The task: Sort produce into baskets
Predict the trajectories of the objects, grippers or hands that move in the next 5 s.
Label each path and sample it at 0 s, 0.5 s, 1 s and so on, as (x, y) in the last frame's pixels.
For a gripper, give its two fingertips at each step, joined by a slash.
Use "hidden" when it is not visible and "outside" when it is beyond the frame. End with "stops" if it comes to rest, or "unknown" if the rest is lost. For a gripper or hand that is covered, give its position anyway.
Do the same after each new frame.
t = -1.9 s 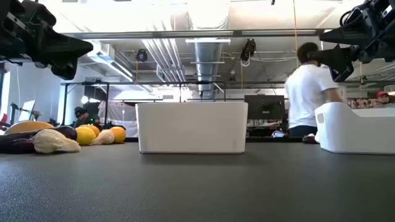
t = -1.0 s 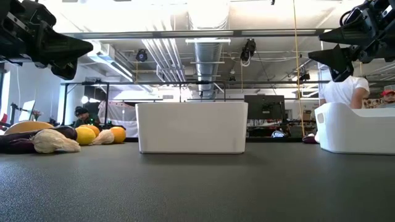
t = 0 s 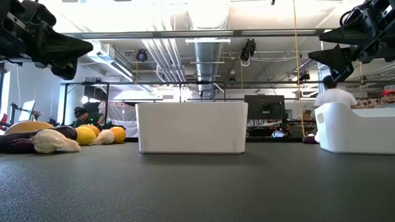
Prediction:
left gripper: (93, 46)/(90, 49) (93, 46)/(90, 49) (93, 46)/(90, 49) (94, 41)/(91, 45) (96, 34)/(93, 37) (103, 46)/(100, 49) (104, 53)/(105, 65) (71, 79)/(69, 83) (48, 118)/(42, 118) (52, 139)/(49, 133) (51, 155)/(53, 148)

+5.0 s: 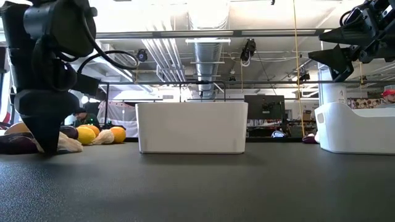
beige garlic bulb: (57, 141) (93, 108) (173, 87) hidden hidden hidden hidden hidden hidden hidden hidden
left gripper: (51, 155)/(53, 148) (86, 115)/(89, 111) (171, 95)/(166, 93) (190, 119)/(183, 116) (162, 127)/(156, 124) (87, 94)/(86, 91) (29, 102)/(31, 99) (4, 126)/(5, 122) (0, 138)/(0, 133) (0, 139)/(0, 132) (0, 147)/(2, 135)

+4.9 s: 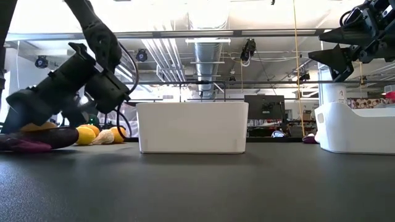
white rectangular basket: (192, 128) (192, 128) (192, 128) (192, 128) (192, 128) (192, 128) (192, 128) (192, 128) (192, 128) (192, 128) (203, 128)
large dark eggplant: (39, 139) (42, 140) (45, 140) (50, 140) stops
yellow-orange mango: (36, 133) (41, 133) (44, 133) (44, 133) (42, 133) (42, 133) (42, 133) (42, 133) hidden hidden (44, 133)
left gripper: (0, 147)/(2, 134) (0, 149)/(2, 139) (0, 150)/(1, 142) (0, 149)/(0, 141) (0, 146)/(0, 140) (0, 128)/(0, 125) (0, 123)/(0, 121) (0, 133)/(0, 129) (0, 141)/(0, 136) (0, 149)/(0, 143) (0, 143)/(0, 137)

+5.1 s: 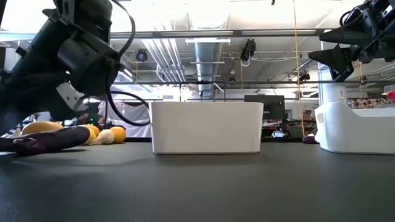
white garlic bulb: (16, 137) (16, 137) (16, 137) (16, 137) hidden hidden hidden (32, 112) (98, 75) (151, 75) hidden
left gripper: (0, 142)/(0, 136) (19, 122)/(21, 120) (17, 127)/(20, 125) (11, 132)/(18, 130) (9, 140)/(16, 136) (6, 138)/(11, 136) (9, 124)/(14, 123) (32, 105)/(36, 104) (95, 67)/(98, 66) (147, 68)/(150, 67) (188, 104)/(191, 102)

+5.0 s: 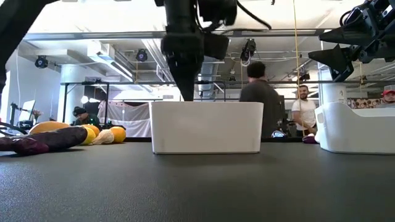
left gripper: (188, 104)/(191, 102) (188, 106)/(189, 102) (174, 89)/(173, 85) (145, 66)/(145, 64) (132, 74)/(133, 72) (126, 78)/(124, 76) (116, 96)/(108, 93) (108, 120)/(97, 116) (109, 127)/(98, 123) (111, 133)/(98, 130) (113, 137)/(99, 134)

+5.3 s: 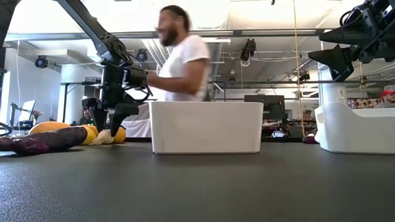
beige garlic bulb: (103, 138) (103, 138) (103, 138) (102, 138) (94, 137) (92, 137) (93, 137) (93, 137) (93, 137) (93, 134) (90, 126)
left gripper: (113, 137)/(99, 134) (114, 134)/(99, 133) (112, 134)/(99, 133) (114, 131)/(99, 130) (106, 135)/(94, 130) (107, 128)/(97, 126) (97, 134)/(85, 129) (98, 137)/(88, 132) (103, 139)/(91, 131) (100, 135)/(92, 129) (99, 125)/(94, 120)

